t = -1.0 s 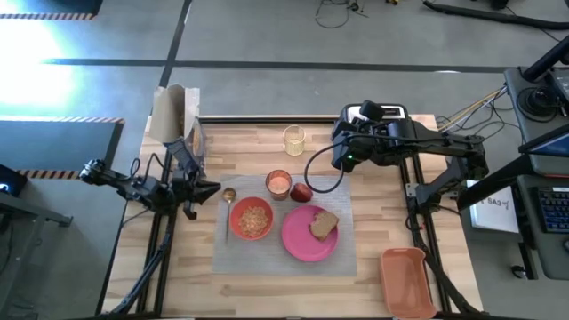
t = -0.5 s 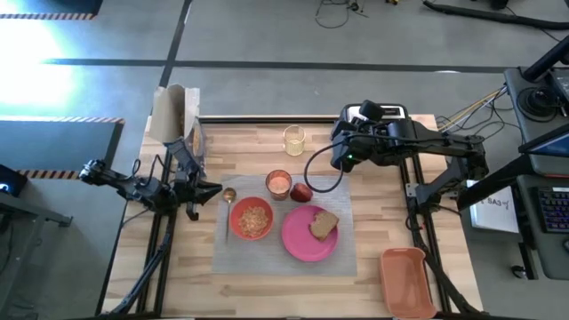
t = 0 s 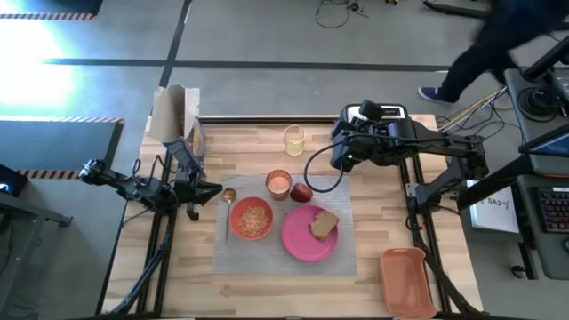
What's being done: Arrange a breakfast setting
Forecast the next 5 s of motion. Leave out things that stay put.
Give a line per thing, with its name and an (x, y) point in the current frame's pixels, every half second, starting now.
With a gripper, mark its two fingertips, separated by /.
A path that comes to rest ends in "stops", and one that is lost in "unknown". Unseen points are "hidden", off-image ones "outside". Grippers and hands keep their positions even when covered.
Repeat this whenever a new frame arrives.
robot's right gripper: (341, 131)/(344, 126) (340, 130)/(342, 125) (330, 150)/(333, 145) (320, 161)/(323, 157) (318, 165)/(321, 162) (335, 161)/(338, 159) (354, 153)/(357, 150) (356, 156)/(359, 153) (358, 153)/(362, 150) (371, 142)/(375, 139) (387, 132)/(390, 130)

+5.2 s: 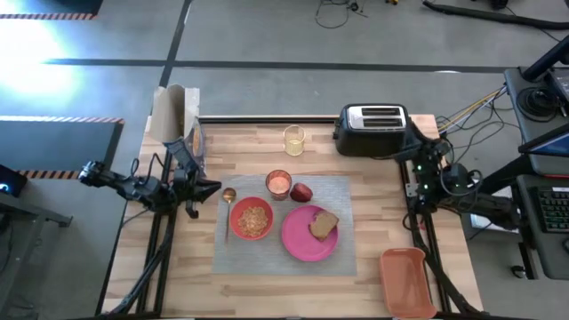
robot's left gripper: (221, 184)/(221, 186) (215, 154)/(216, 155) (211, 147)/(211, 148) stops
robot's right gripper: (398, 125)/(401, 124) (414, 116)/(418, 116) stops

